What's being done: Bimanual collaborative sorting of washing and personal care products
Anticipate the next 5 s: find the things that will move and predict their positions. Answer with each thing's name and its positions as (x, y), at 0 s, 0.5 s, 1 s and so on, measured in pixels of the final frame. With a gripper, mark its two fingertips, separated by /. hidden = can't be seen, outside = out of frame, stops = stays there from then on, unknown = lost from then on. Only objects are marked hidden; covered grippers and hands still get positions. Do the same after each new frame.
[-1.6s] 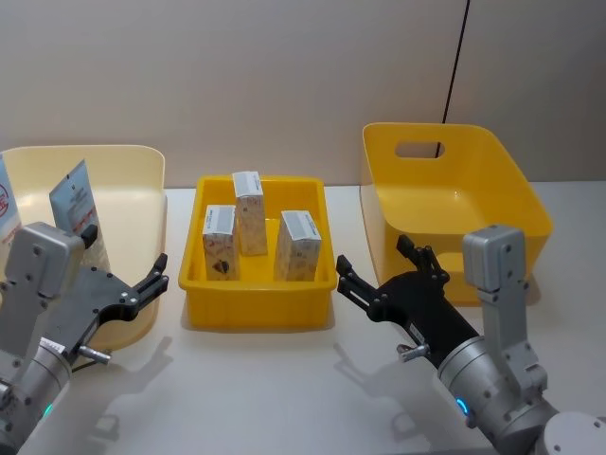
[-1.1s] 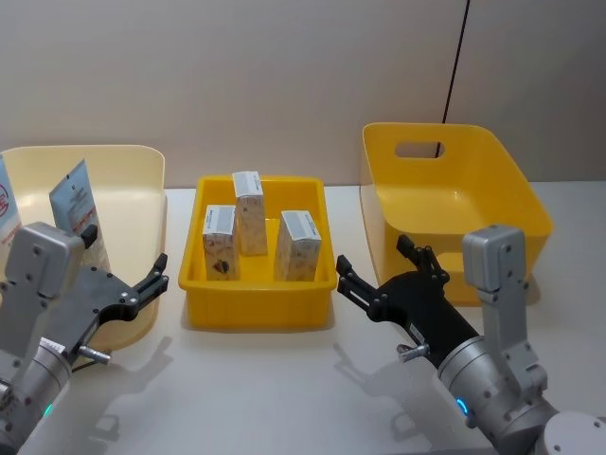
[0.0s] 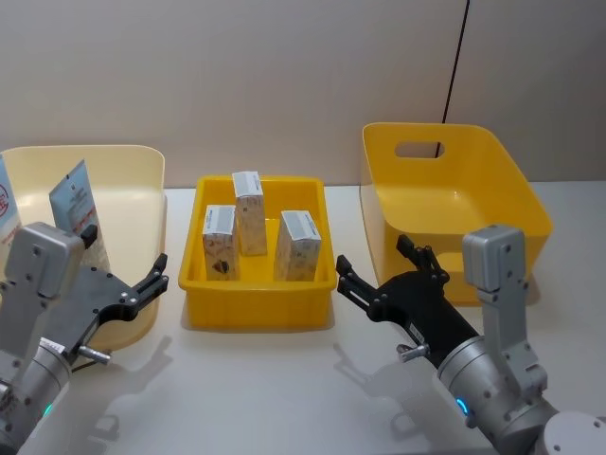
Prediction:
left gripper: (93, 228)/(164, 257) (91, 229)/(162, 257) (89, 229)/(160, 258) (88, 229)/(159, 258) (88, 229)/(159, 258) (78, 232)/(150, 259) (56, 233)/(128, 255) (37, 227)/(107, 242) (19, 220)/(86, 230) (29, 217)/(92, 224) (49, 217)/(108, 223)

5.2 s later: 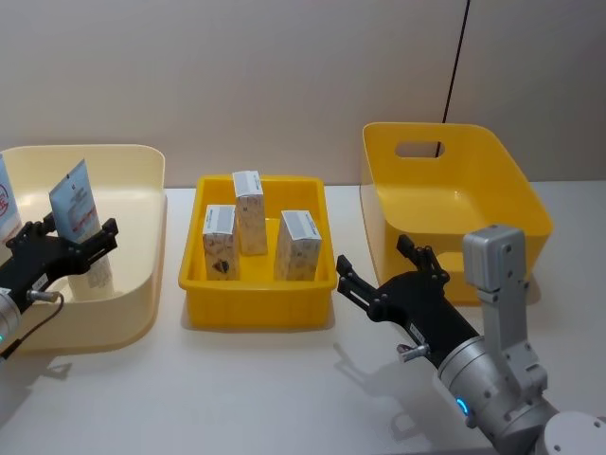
blue and white cleanser tube: (80, 229) (82, 229) (84, 227) (87, 205) (94, 173) (119, 175) (155, 198) (192, 221) (201, 227) stops
left gripper: (55, 217)/(113, 223) (67, 216)/(104, 221) (77, 213)/(101, 217) (81, 190)/(103, 194) (91, 158)/(112, 162) (120, 160)/(141, 166) (157, 182)/(177, 190) (193, 203)/(213, 214) (203, 209)/(223, 221) stops
right gripper: (342, 259)/(402, 239) (342, 259)/(402, 239) (342, 259)/(402, 239) (341, 259)/(401, 239) (338, 259)/(399, 239) (336, 258)/(395, 238) (332, 258)/(390, 236) (327, 257)/(384, 234) (302, 264)/(352, 234) (259, 280)/(303, 241) (217, 294)/(258, 248)

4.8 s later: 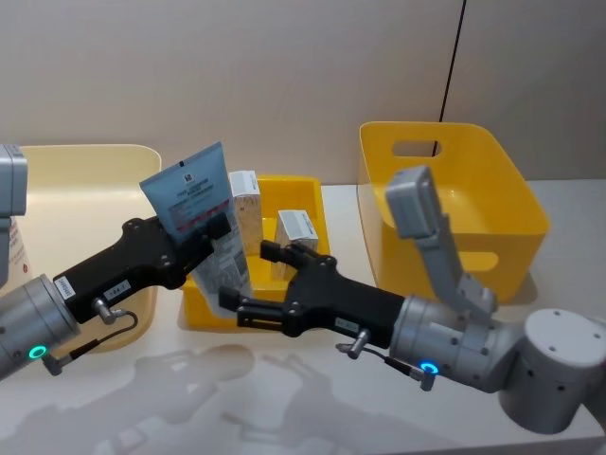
blue and white cleanser tube: (205, 228) (205, 228) (206, 228) (207, 229) (207, 229) (205, 229) (261, 205) (317, 181) (383, 146) (442, 113) (452, 115)
left gripper: (206, 210)/(226, 222) (208, 210)/(227, 222) (209, 210)/(228, 222) (209, 209)/(229, 222) (209, 209)/(230, 222) (194, 200)/(239, 228) (195, 200)/(238, 231) stops
right gripper: (223, 296)/(264, 249) (206, 291)/(249, 246) (189, 286)/(234, 243) (183, 282)/(221, 246) (193, 280)/(212, 258) (194, 280)/(212, 258) (243, 246)/(264, 228) (292, 213)/(316, 198) (353, 169)/(381, 158) (410, 129)/(443, 123) (423, 130)/(455, 126)

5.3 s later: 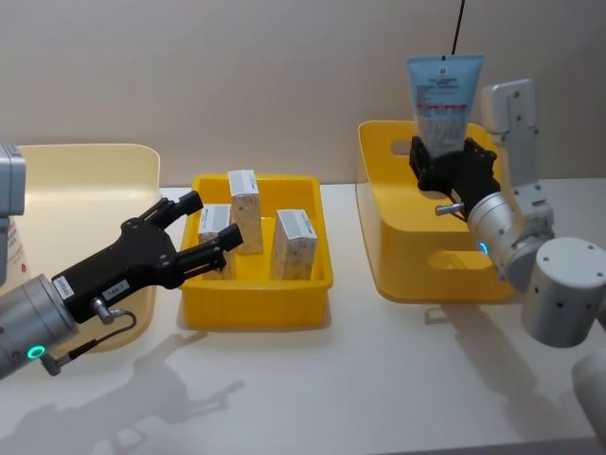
blue and white cleanser tube: (442, 124) (434, 147) (426, 170) (418, 192) (424, 196) (431, 201) (437, 204) stops
left gripper: (197, 199)/(237, 234) (198, 199)/(237, 234) (198, 199)/(238, 234) (199, 199)/(239, 234) (200, 199)/(240, 234) (202, 199)/(241, 233) (199, 202)/(240, 236) (182, 216)/(230, 248) (159, 226)/(214, 256) (129, 230)/(191, 260) (103, 230)/(171, 259)
right gripper: (417, 141)/(447, 137) (410, 153)/(450, 148) (403, 165)/(453, 158) (397, 176)/(456, 168) (399, 171)/(460, 162) (402, 165)/(465, 156) (397, 173)/(460, 161) (358, 232)/(420, 215) (342, 257)/(403, 237) stops

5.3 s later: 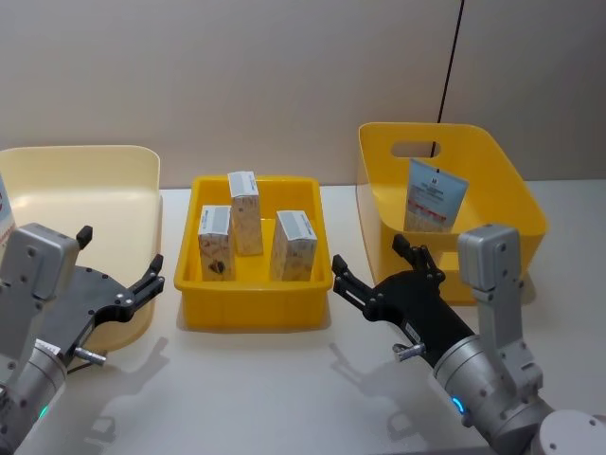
small patterned carton: (295, 246) (295, 246) (295, 246) (295, 246) (295, 246) (295, 246) (295, 246) (296, 246) (297, 245) (299, 214) (301, 184)
right gripper: (337, 259)/(398, 239) (330, 252)/(390, 231) (312, 236)/(371, 216) (290, 223)/(349, 205) (276, 222)/(335, 206) (268, 226)/(327, 212) (269, 230)/(322, 219) (277, 232)/(317, 224) (283, 230)/(316, 223) (288, 197)/(321, 190) (293, 165)/(326, 157)

